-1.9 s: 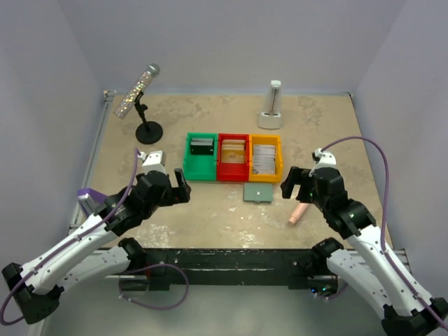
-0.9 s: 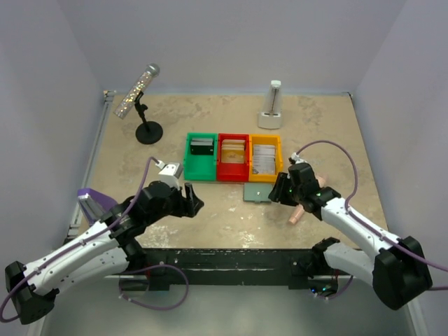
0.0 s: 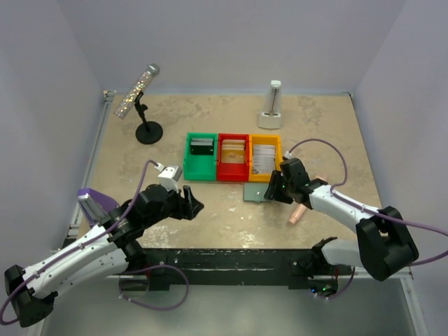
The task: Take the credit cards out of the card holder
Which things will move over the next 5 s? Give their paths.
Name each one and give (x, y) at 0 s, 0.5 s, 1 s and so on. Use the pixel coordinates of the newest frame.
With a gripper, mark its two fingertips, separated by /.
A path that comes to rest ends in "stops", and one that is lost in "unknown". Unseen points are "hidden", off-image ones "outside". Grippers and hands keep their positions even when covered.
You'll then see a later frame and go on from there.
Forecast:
green card holder: (258, 192) (255, 196) (249, 202) (244, 210) (242, 216) (240, 216) (240, 215) (240, 216) (241, 219) stops
robot's left gripper: (189, 202)/(203, 205) (191, 204)/(203, 207) (194, 205)/(205, 208) (197, 209)/(209, 212) (201, 209)/(213, 213) (226, 199)/(226, 199) (228, 200)/(228, 200) (230, 213)/(230, 213) (228, 221)/(228, 221) (207, 216)/(211, 217) (220, 216)/(227, 217)
robot's right gripper: (265, 196)/(274, 198) (263, 195)/(271, 197) (257, 205)/(264, 205) (249, 217)/(257, 215) (254, 214)/(265, 212) (256, 229)/(259, 229) (251, 227)/(254, 227) (255, 222)/(259, 222) (253, 217)/(260, 217) (257, 211)/(270, 210) (248, 217)/(262, 216)

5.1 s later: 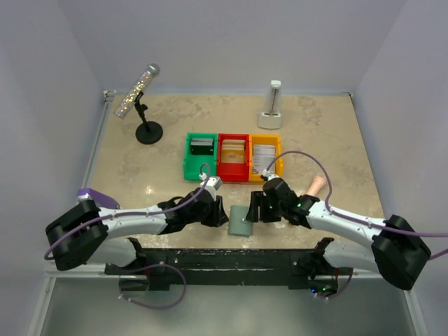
green card holder: (241, 220) (241, 220) (241, 220) (240, 220) (239, 220) (239, 223) (243, 230) (246, 230) (246, 224) (243, 221) (239, 221)
robot's right gripper: (247, 218)/(260, 217) (244, 213)/(254, 214) (244, 212)/(249, 212) (245, 212)/(250, 213) (245, 213)/(247, 213) (246, 216)/(246, 216) (250, 221)/(250, 221) (250, 220)/(250, 220) (249, 213)/(249, 213) (246, 211)/(246, 211) (242, 210)/(242, 210)

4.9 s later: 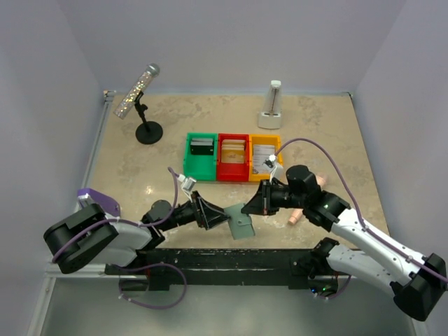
green card holder: (239, 221) (238, 220) (239, 219) (235, 206) (230, 197) stops
robot's left gripper: (226, 210)/(230, 216) (232, 216)/(234, 219) (232, 217)/(233, 217) (230, 204)/(230, 205) (220, 195)/(222, 196) (223, 193)/(224, 194) (225, 192)/(226, 193) (225, 193)/(226, 193) (225, 193)/(227, 193) (226, 196)/(227, 195) (226, 197)/(227, 197)
robot's right gripper: (242, 210)/(242, 210) (239, 210)/(239, 210) (240, 209)/(240, 209) (250, 204)/(262, 201) (250, 197)/(263, 191) (236, 195)/(248, 189) (229, 195)/(240, 189) (230, 193)/(240, 188) (231, 192)/(240, 188) (233, 194)/(240, 189) (233, 194)/(236, 192)

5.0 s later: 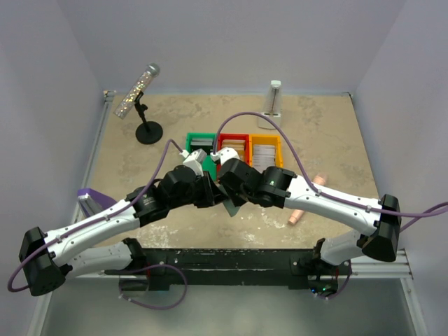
green card holder: (232, 197) (232, 197) (228, 198) (224, 203) (228, 205) (236, 221) (235, 225) (235, 226) stops
robot's left gripper: (226, 197)/(227, 197) (225, 199)/(227, 199) (221, 199)/(222, 199) (217, 204)/(218, 204) (220, 206)/(221, 207) (230, 222)/(230, 224) (227, 224)/(227, 226) stops
robot's right gripper: (233, 194)/(236, 192) (234, 194)/(234, 194) (242, 194)/(242, 194) (249, 195)/(251, 194) (252, 202)/(266, 193) (247, 209)/(258, 199) (252, 215)/(262, 205) (248, 217)/(257, 207) (250, 220)/(258, 211) (251, 226)/(258, 217) (244, 229)/(249, 220)

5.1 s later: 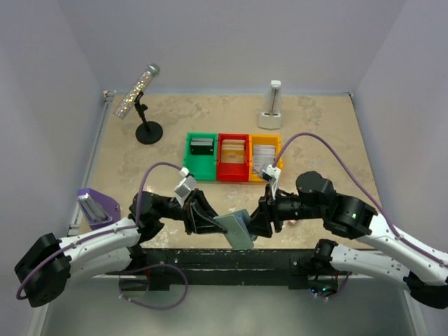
green card holder: (236, 229) (238, 229) (241, 223) (243, 211) (241, 208) (238, 207) (234, 211) (232, 216) (237, 216) stops
robot's left gripper: (228, 226)/(227, 228) (229, 225)/(228, 228) (230, 213)/(227, 224) (234, 205)/(228, 224) (234, 201)/(231, 217) (233, 201)/(234, 213) (232, 207)/(233, 209) (226, 215)/(227, 216) (232, 212)/(233, 213) stops
robot's right gripper: (242, 229)/(246, 221) (242, 228)/(242, 227) (249, 223)/(249, 223) (255, 207)/(255, 207) (259, 203)/(259, 203) (254, 206)/(254, 206) (251, 208)/(252, 208) (259, 215)/(270, 208) (249, 212)/(252, 211) (239, 213)/(239, 213) (245, 219)/(245, 219)

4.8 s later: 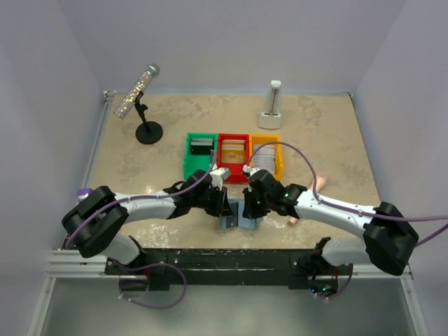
robot's left gripper: (231, 212)/(233, 213) (221, 212)/(231, 215) (207, 206)/(220, 212) (216, 214)/(222, 216) (219, 216)/(224, 218) (217, 214)/(222, 216) (216, 206)/(221, 207) (221, 216)/(222, 216) stops
robot's right gripper: (244, 215)/(244, 215) (245, 219)/(245, 219) (246, 219)/(246, 219) (241, 202)/(241, 202) (243, 204)/(243, 204) (256, 215)/(256, 215) (261, 206)/(261, 206) (235, 211)/(235, 211) (235, 222)/(235, 222) (235, 223)/(237, 223) (235, 218)/(239, 218)

